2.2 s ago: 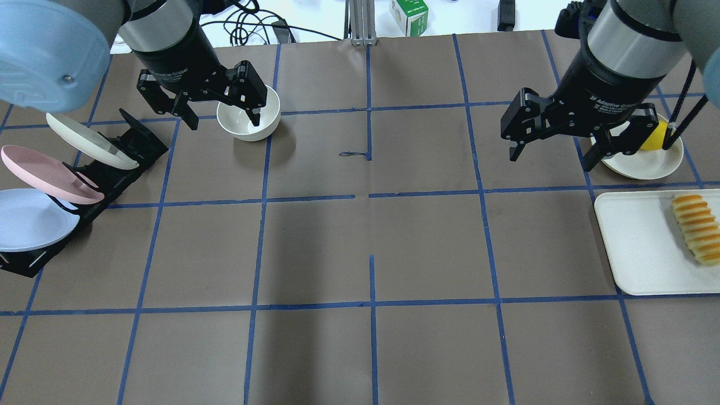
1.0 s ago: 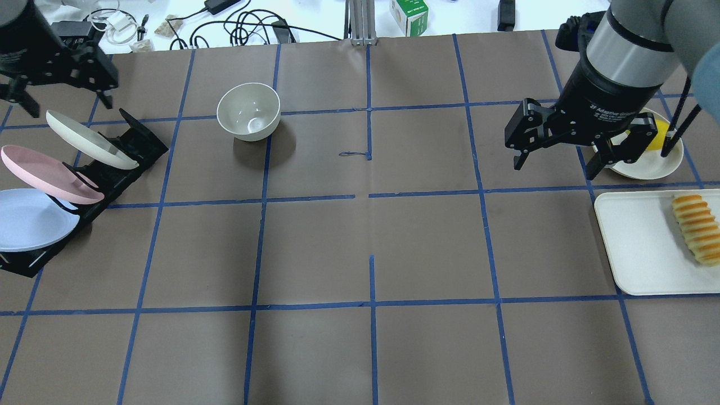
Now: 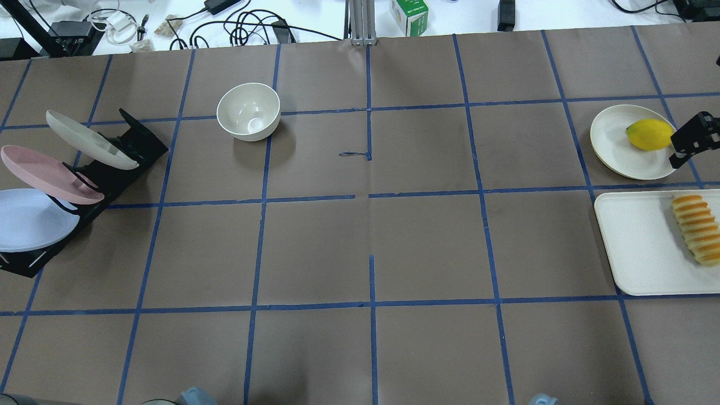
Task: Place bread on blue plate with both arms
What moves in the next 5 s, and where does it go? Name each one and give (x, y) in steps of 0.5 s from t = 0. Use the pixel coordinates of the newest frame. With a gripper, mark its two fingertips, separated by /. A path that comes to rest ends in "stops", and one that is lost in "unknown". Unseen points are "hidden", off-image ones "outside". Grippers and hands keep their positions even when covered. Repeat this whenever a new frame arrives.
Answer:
blue plate: (27, 219) (27, 219) (27, 219) (27, 219) (27, 219) (27, 219) (22, 217) (13, 212) (5, 213) (14, 230) (87, 205)
ridged bread roll: (699, 228) (699, 228) (699, 228) (699, 228) (699, 228) (698, 229) (701, 223) (709, 202) (711, 163) (693, 137) (661, 125)
robot's left gripper: outside outside outside outside outside outside outside outside outside outside (6, 220)/(6, 220)
robot's right gripper: (674, 164)/outside (699, 176)/outside (698, 195)/outside (686, 209)/outside (677, 223)/(719, 227) (675, 228)/(714, 231) (690, 229)/(700, 229) (703, 204)/(711, 205) (711, 165)/(717, 165) (687, 135)/(694, 135) (657, 125)/(664, 125)

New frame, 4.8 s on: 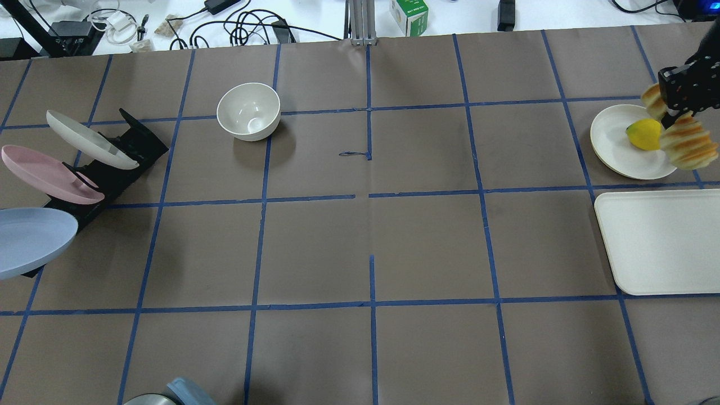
blue plate: (22, 241) (157, 165) (296, 154) (345, 186) (356, 190) (363, 190) stops
ridged bread roll: (679, 127) (640, 122) (575, 118) (519, 120) (460, 139) (402, 160) (373, 180) (360, 188) (361, 199) (366, 203) (374, 198)
robot's left gripper: outside (102, 173)/(102, 173) (249, 165)/(249, 165) (305, 198)/(305, 198) (320, 197)/(320, 197) (298, 189)/(318, 182) (266, 166)/(305, 153) (245, 150)/(291, 138) (199, 154)/(256, 146) (185, 154)/(244, 150) (190, 128)/(247, 129)
robot's right gripper: (666, 127)/(673, 127) (631, 121)/(639, 122) (566, 120)/(574, 121) (511, 121)/(518, 122) (446, 129)/(453, 131) (398, 152)/(404, 154) (369, 174)/(375, 175) (356, 176)/(361, 177) (359, 192)/(364, 193) (351, 193)/(372, 197) (345, 167)/(386, 177)

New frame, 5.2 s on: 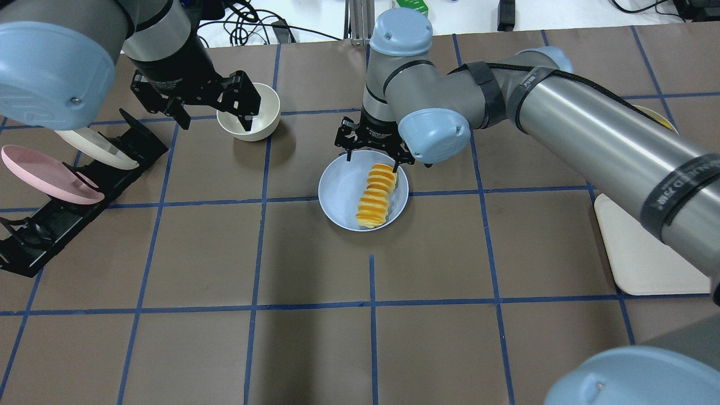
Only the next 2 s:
robot's right gripper: (352, 159)/(394, 170) (425, 129)/(473, 142) (512, 134)/(573, 140) (543, 137)/(609, 143) (514, 141)/(579, 147)

